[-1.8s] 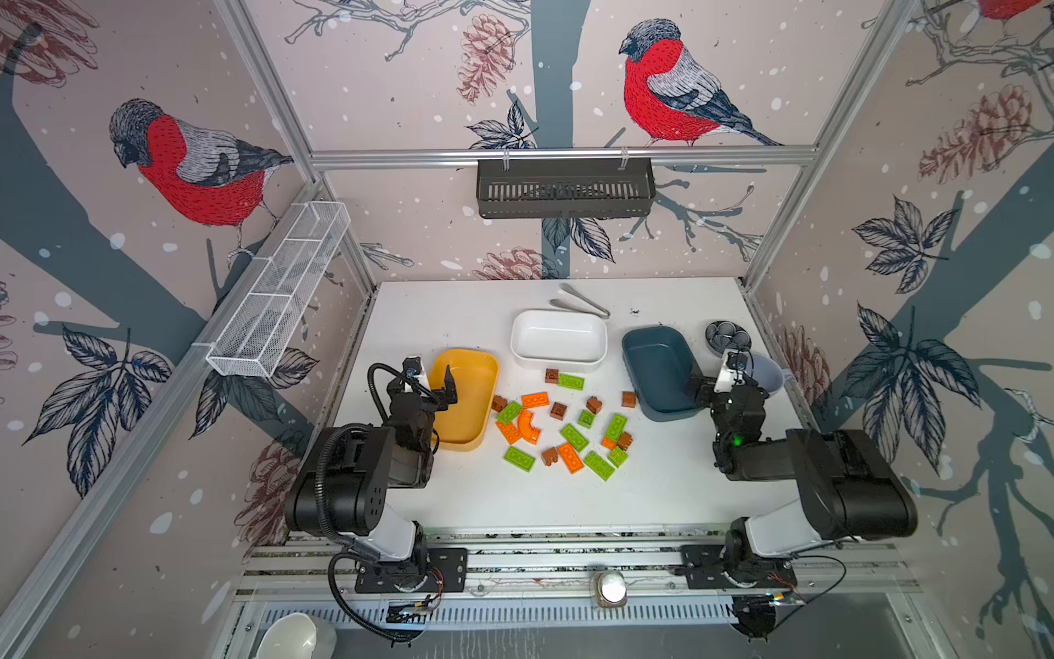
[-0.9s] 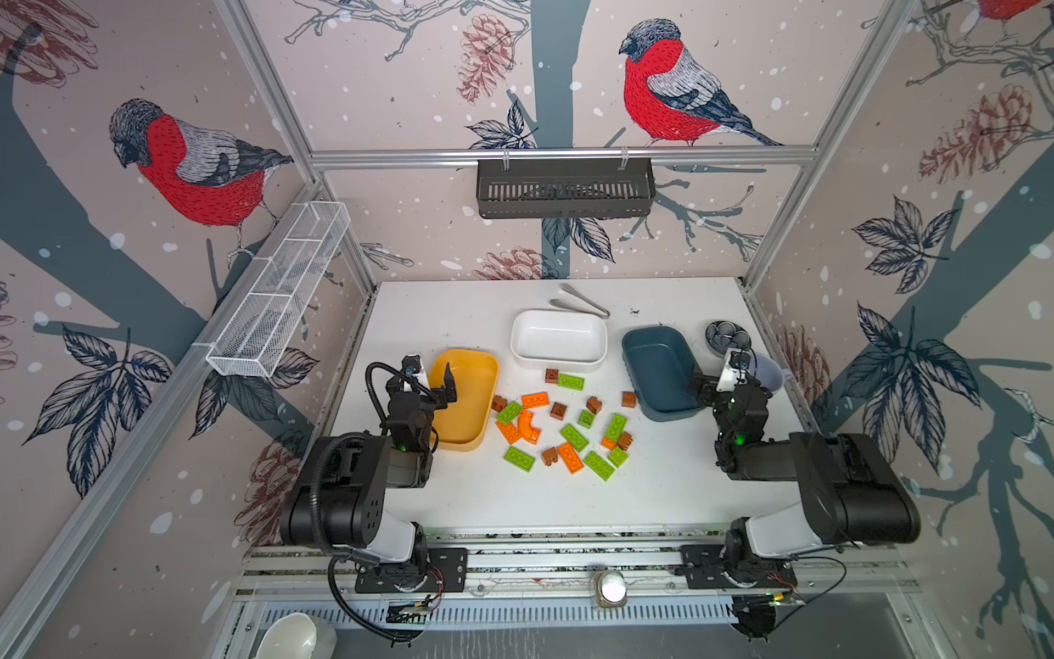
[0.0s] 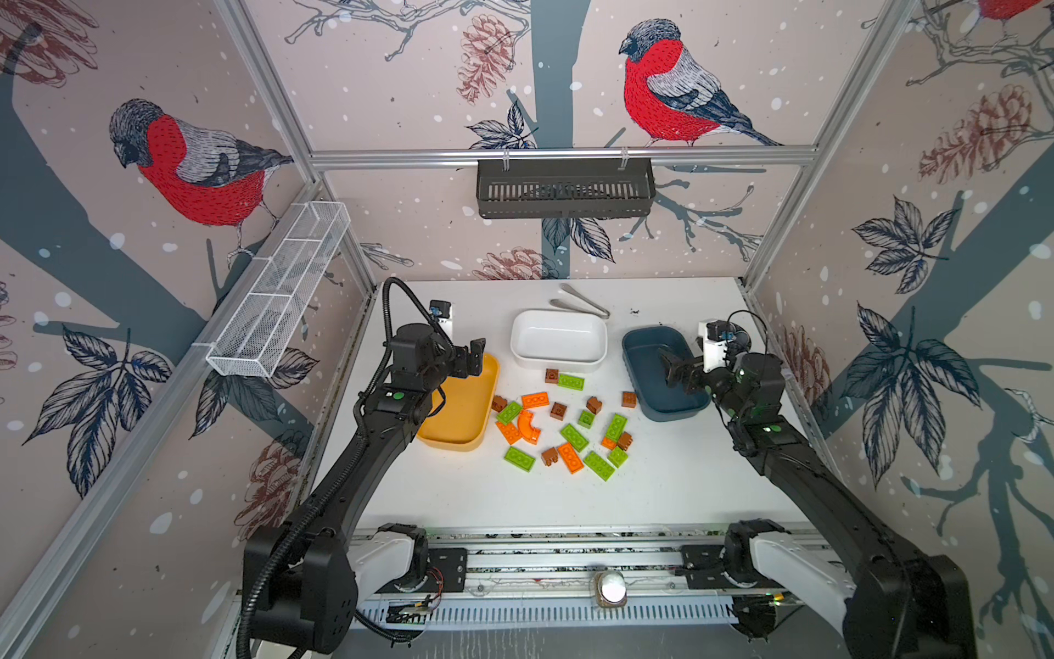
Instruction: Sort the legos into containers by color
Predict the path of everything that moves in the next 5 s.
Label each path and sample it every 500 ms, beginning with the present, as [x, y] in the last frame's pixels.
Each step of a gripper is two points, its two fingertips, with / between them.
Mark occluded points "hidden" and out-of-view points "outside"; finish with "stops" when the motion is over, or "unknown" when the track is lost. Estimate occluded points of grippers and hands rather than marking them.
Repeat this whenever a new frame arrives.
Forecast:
green lego brick: [509, 412] [509, 412] [509, 412] [509, 412] [509, 412] [509, 411] [509, 410] [508, 410] [507, 408] hidden [459, 390]
robot's left gripper: [445, 335]/[484, 341] [500, 390]/[525, 399] [516, 401]/[539, 409] [504, 408]/[524, 420] [505, 407]/[519, 416] [506, 404]/[518, 411] [503, 402]/[516, 410] [501, 406]/[514, 414] [505, 407]/[515, 413] [514, 383]/[524, 389] [462, 381]/[474, 383]
robot's right gripper: [660, 352]/[697, 340] [627, 386]/[655, 368] [622, 395]/[649, 377] [621, 403]/[648, 386] stops

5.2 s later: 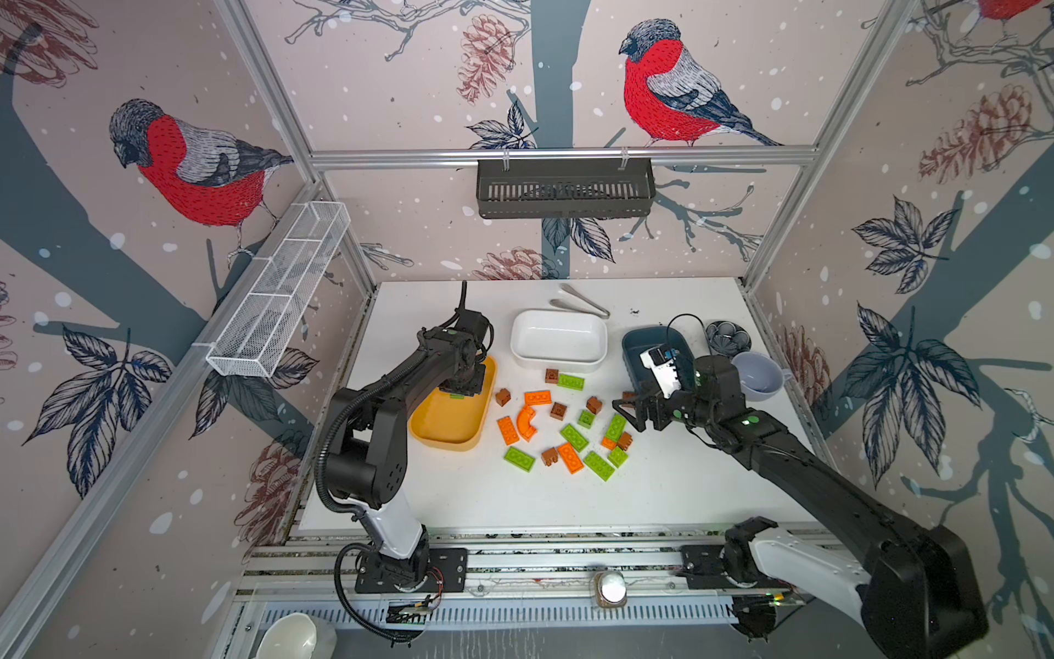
small brown lego brick: [502, 395] [502, 395] [502, 395] [502, 395] [502, 395] [503, 397] [504, 401] [506, 403] [506, 405] hidden [537, 338]
robot's left gripper: [453, 387]/[466, 389] [460, 368]/[486, 371] [505, 382]/[532, 380] [505, 390]/[529, 380] [501, 381]/[522, 389] [505, 384]/[519, 392] [501, 391]/[514, 398] [503, 397]/[517, 404] [504, 402]/[512, 406] [520, 359]/[529, 363] [534, 326]/[543, 328]

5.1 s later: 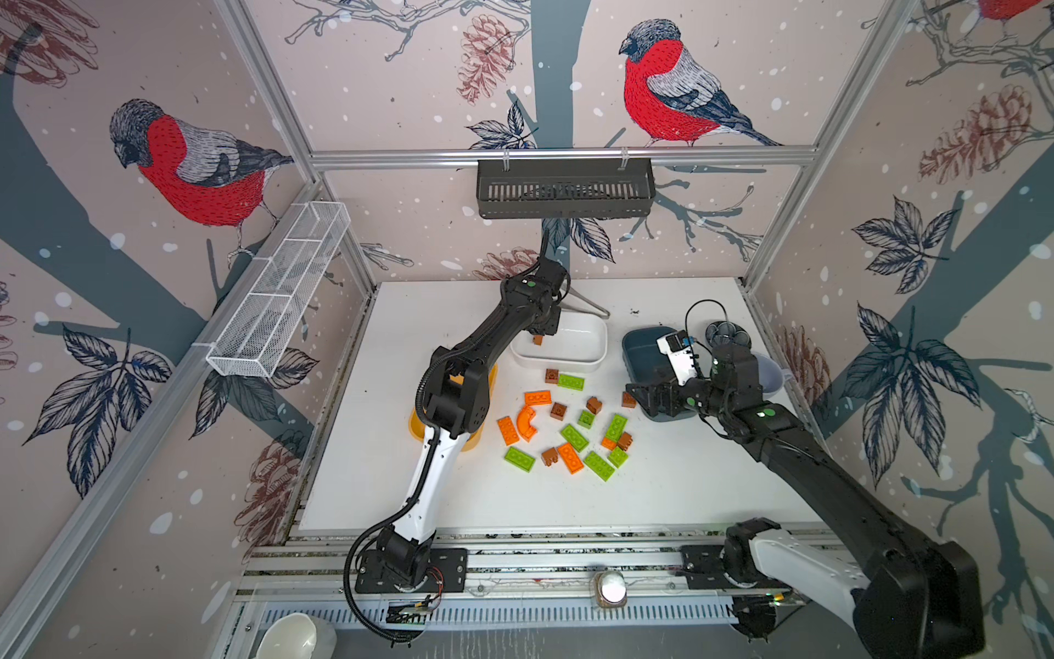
robot's left gripper: [531, 323]/[548, 327] [532, 348]/[556, 352] [503, 416]/[526, 412] [500, 439]/[518, 433] [495, 437]/[512, 431] [499, 426]/[517, 419] [496, 427]/[514, 421] [496, 428]/[513, 421] [501, 435]/[518, 429] [508, 424]/[520, 421] [572, 367]/[584, 365]
robot's right gripper: [628, 387]/[655, 370] [630, 391]/[657, 375] [629, 398]/[654, 382] [628, 401]/[653, 384] [629, 402]/[653, 384] [629, 402]/[653, 384] [630, 403]/[654, 385] [629, 403]/[653, 385] [630, 402]/[654, 385] [630, 402]/[654, 385] [654, 383]/[682, 372]

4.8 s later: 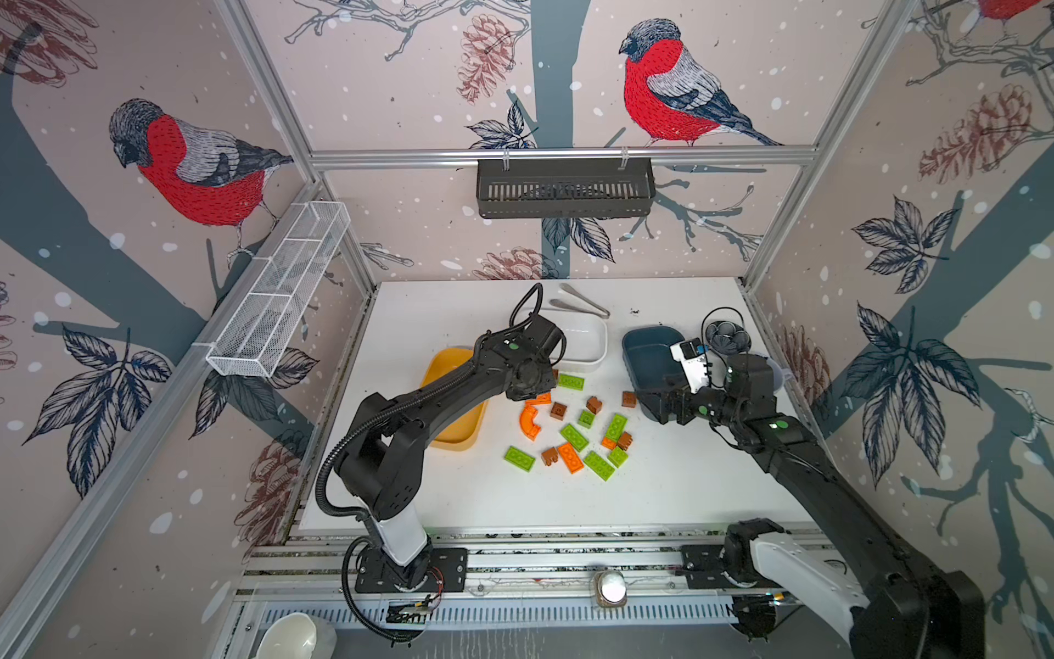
orange lego brick: hidden [651, 351] [648, 376] stops
curved orange lego piece: [529, 422] [529, 422] [529, 422] [529, 422] hidden hidden hidden hidden hidden [659, 343] [656, 355]
robot's left gripper: [530, 387]/[542, 384] [620, 355]/[632, 355] [639, 352]/[663, 353] [568, 386]/[596, 387] [520, 427]/[546, 419] [519, 435]/[542, 426] [520, 434]/[536, 428] [520, 428]/[532, 424] [550, 380]/[564, 377] [630, 357]/[643, 358] [632, 354]/[660, 357]
robot's right gripper: [638, 394]/[664, 379] [667, 377]/[697, 369] [672, 378]/[703, 370] [664, 383]/[693, 374] [645, 393]/[671, 382] [641, 395]/[667, 383] [640, 394]/[666, 383] [640, 394]/[666, 382] [648, 383]/[675, 372] [666, 372]/[696, 364] [669, 374]/[700, 366]

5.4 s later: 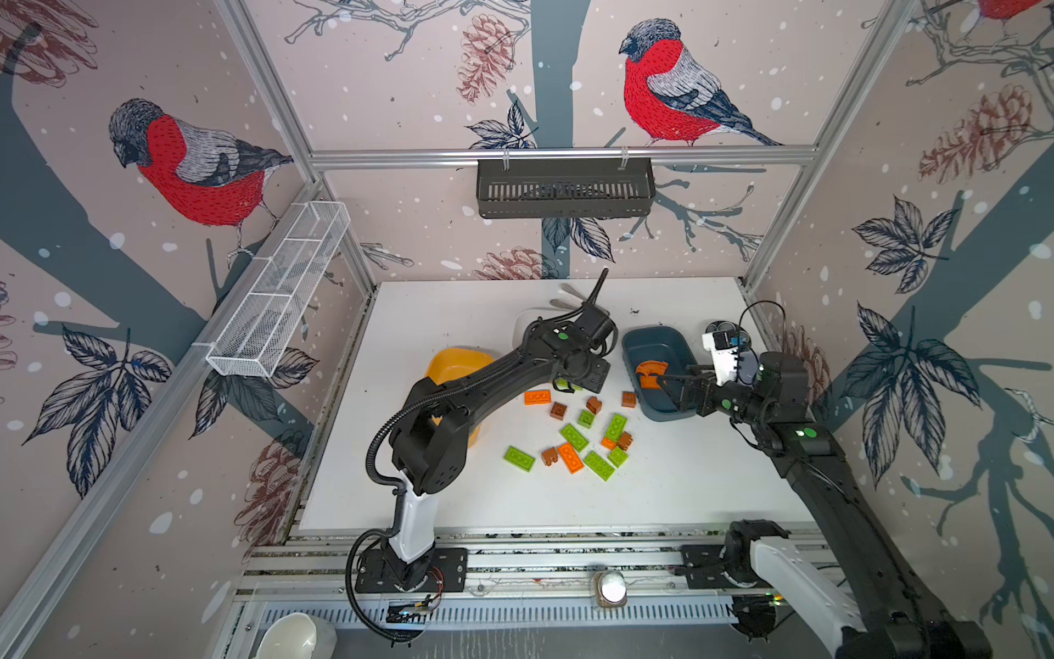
orange lego brick: [537, 397] [537, 397] hidden hidden [634, 339] [646, 338] [653, 356] [654, 366] stops
robot's left gripper: [573, 369]/[599, 379] [542, 377]/[557, 397] [532, 386]/[541, 404] [538, 385]/[543, 395] [603, 343]/[612, 350] [645, 344]/[655, 348] [643, 338]/[667, 347] [578, 366]/[605, 371] [522, 434]/[550, 420] [509, 461]/[531, 440] [508, 473]/[522, 458]
robot's right gripper: [658, 380]/[686, 370] [645, 387]/[671, 374] [645, 387]/[671, 375] [646, 386]/[674, 374] [665, 374]/[696, 365] [670, 370]/[702, 363] [672, 370]/[704, 363] [660, 379]/[689, 369] [633, 398]/[657, 380] [625, 408]/[647, 388] [624, 410]/[647, 390]

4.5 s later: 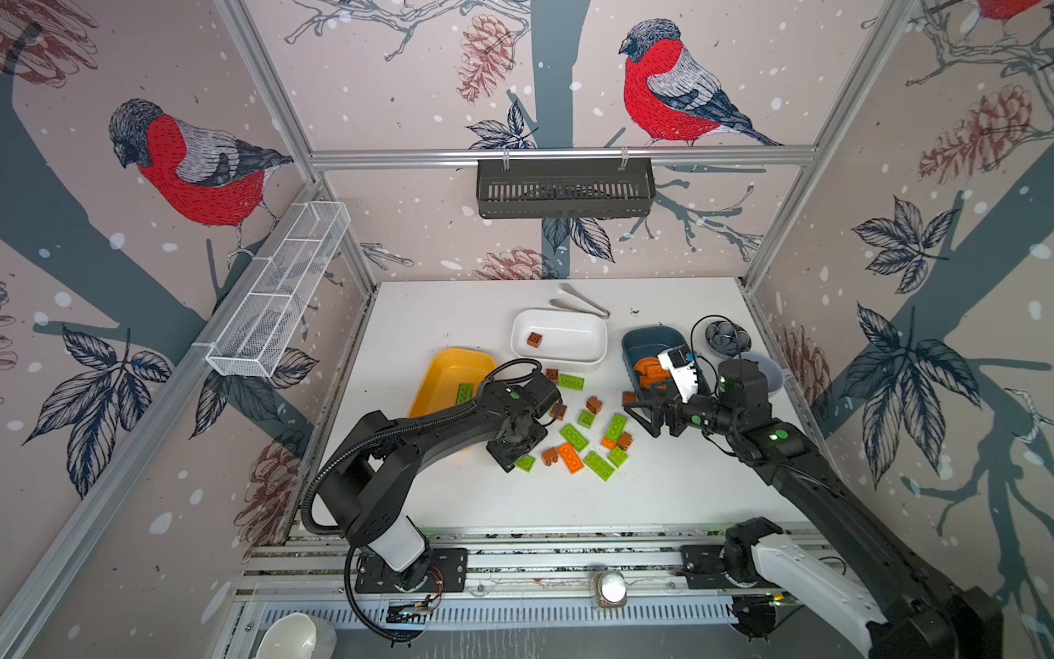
green lego brick: [519, 458] [516, 463] [532, 435] [474, 404] [444, 392] [445, 397] [445, 397] [445, 397] [445, 397] hidden hidden
robot's left gripper: [509, 461]/[531, 440] [508, 473]/[522, 458] [526, 436]/[537, 427] [457, 381]/[471, 376] [429, 377]/[461, 373] [495, 394]/[528, 392] [535, 439]/[562, 452] [541, 450]/[558, 462] [551, 443]/[559, 449] [554, 352]/[563, 355] [552, 321]/[561, 323]
robot's right gripper: [625, 408]/[647, 388] [624, 410]/[647, 390] [624, 407]/[647, 389] [624, 406]/[648, 387] [624, 405]/[647, 386] [630, 398]/[655, 381] [636, 399]/[661, 382] [637, 402]/[662, 385] [637, 402]/[662, 386] [637, 395]/[662, 379] [635, 385]/[661, 371]

